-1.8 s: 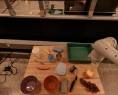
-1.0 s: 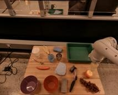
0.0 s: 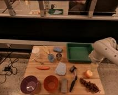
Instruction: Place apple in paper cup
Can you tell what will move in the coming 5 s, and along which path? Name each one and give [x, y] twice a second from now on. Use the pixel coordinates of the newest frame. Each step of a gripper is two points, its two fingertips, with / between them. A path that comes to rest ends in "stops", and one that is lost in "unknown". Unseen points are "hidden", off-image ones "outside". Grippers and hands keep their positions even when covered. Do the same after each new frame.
robot's right gripper: [92, 70]/[89, 56] [92, 70]/[89, 56] [92, 70]/[89, 56] [92, 70]/[89, 56] [94, 70]/[92, 57] [95, 71]/[92, 59] [95, 72]/[93, 60] [95, 72]/[93, 60] [97, 77]/[94, 64] [94, 80]/[91, 67] [91, 78]/[88, 66]

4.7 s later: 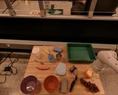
red-yellow apple: [89, 74] [89, 74] [89, 74] [89, 74] [89, 74] [89, 75] [90, 75] [91, 75] [91, 74] [85, 77] [83, 78]
robot's right gripper: [93, 79]/[89, 67] [91, 78]/[88, 66] [92, 80]/[89, 68] [91, 81]/[87, 69] [90, 81]/[86, 69] [88, 80]/[86, 72] [89, 80]/[86, 72] [89, 78]/[88, 73] [88, 75]/[88, 74] [83, 77]/[82, 76] [80, 80]/[79, 79]

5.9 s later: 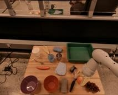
red-yellow apple: [80, 80] [71, 77] [60, 72] [57, 69] [53, 66] [48, 62] [43, 58] [41, 57] [41, 57] [36, 54] [34, 52]
robot's right gripper: [78, 81]/[78, 80] [70, 79]/[69, 78] [58, 72]/[58, 71] [57, 70]/[56, 69] [55, 69]/[55, 68] [46, 64]/[46, 63] [41, 59]/[40, 58] [39, 58]/[39, 57] [39, 57]/[38, 56] [34, 55]/[34, 54] [32, 53]/[31, 52]

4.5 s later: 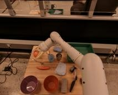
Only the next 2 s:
red-yellow apple: [36, 54] [34, 52] [32, 51] [33, 50] [33, 49]
robot's right gripper: [34, 55]/[34, 54] [32, 53]/[31, 52] [30, 52]/[30, 51] [32, 50]/[31, 50] [32, 50]/[31, 49]

